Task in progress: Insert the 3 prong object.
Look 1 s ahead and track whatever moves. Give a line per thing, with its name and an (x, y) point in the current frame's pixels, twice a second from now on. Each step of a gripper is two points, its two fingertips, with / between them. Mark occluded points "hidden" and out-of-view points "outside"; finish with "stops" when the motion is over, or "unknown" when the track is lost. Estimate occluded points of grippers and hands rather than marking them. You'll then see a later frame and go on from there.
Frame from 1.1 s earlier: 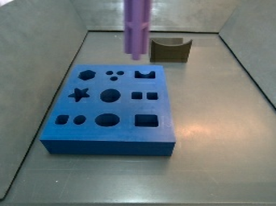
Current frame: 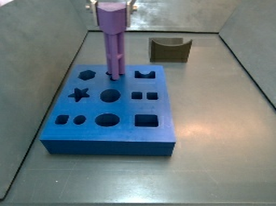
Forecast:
purple three-prong peg: (113, 38) (112, 40) (113, 54)
robot gripper: (97, 25)/(128, 26) (96, 28)/(126, 28) (99, 43)/(127, 44)

